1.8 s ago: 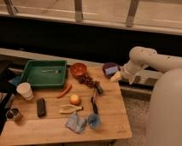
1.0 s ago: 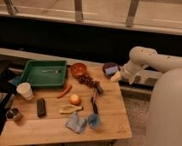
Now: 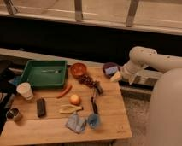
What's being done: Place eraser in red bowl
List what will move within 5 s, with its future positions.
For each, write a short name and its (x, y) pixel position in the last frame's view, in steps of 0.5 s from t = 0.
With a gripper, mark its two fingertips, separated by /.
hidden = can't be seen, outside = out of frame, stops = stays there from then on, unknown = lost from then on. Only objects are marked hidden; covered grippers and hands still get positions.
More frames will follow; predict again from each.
robot's right gripper: (113, 80)/(130, 82) (111, 81)/(128, 81) (93, 81)/(110, 78) (71, 89)/(87, 80) (70, 90)/(86, 81) (56, 92)/(72, 81) (40, 96)/(55, 83) (36, 99)/(50, 86) (34, 101)/(48, 88) (32, 108)/(46, 96) (29, 110)/(44, 99)

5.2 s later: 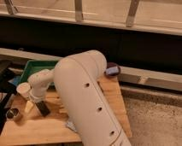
black rectangular eraser: (42, 108) (43, 109) (42, 111) (47, 102) (52, 92) (55, 86) (56, 85) (63, 76) (70, 69) (73, 67) (75, 67)
robot's right gripper: (29, 111)/(44, 99) (32, 109)/(42, 102) (37, 106)/(38, 105) (36, 101)/(36, 100) (42, 86)/(43, 86) (50, 80)/(51, 79) (50, 80)/(51, 79) (59, 70)/(60, 70) (68, 62)/(69, 61) (70, 60)/(70, 60) (73, 60)/(74, 59)

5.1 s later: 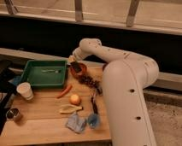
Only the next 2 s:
black rectangular eraser: (76, 66) (79, 64) (79, 67) (76, 67) (76, 68)
robot's right gripper: (73, 59)/(74, 59) (77, 57)/(78, 57) (75, 61)/(80, 60) (70, 60)/(82, 58) (70, 60)/(81, 58)

